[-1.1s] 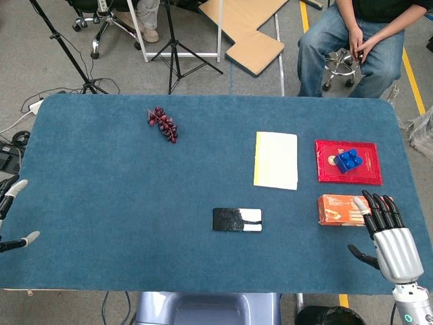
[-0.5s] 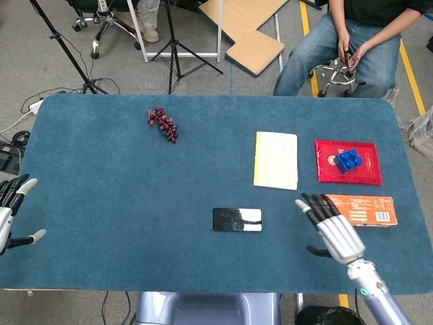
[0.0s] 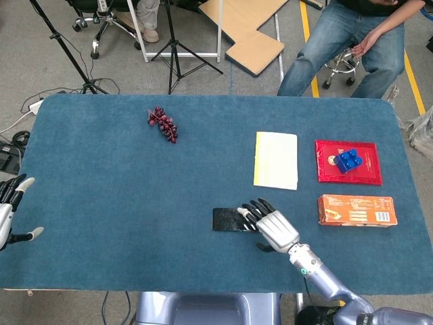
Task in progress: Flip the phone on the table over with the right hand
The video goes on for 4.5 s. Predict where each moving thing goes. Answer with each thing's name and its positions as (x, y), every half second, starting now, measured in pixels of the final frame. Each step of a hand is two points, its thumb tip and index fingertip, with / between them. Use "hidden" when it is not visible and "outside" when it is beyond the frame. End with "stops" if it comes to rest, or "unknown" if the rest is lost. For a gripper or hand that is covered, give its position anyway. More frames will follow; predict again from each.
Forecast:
smartphone: (237, 219) (237, 219) (237, 219) (235, 216) (233, 214) (231, 223) (232, 216) (233, 202) stops
left robot hand: (43, 228)/(34, 179) (45, 230)/(37, 180) (47, 229)/(39, 179) stops
right robot hand: (258, 245)/(238, 209) (250, 238)/(230, 207) (243, 232)/(225, 204) (240, 228)/(223, 202) (239, 226)/(222, 204) (237, 230)/(223, 217) (236, 220)/(226, 210) (238, 203)/(228, 189) (254, 201)/(241, 177) (274, 208)/(262, 175)
human hand on the right: (353, 49)/(356, 57) (353, 43)/(354, 49) (354, 31)/(350, 39) (354, 32)/(350, 40) (353, 35)/(349, 43) stops

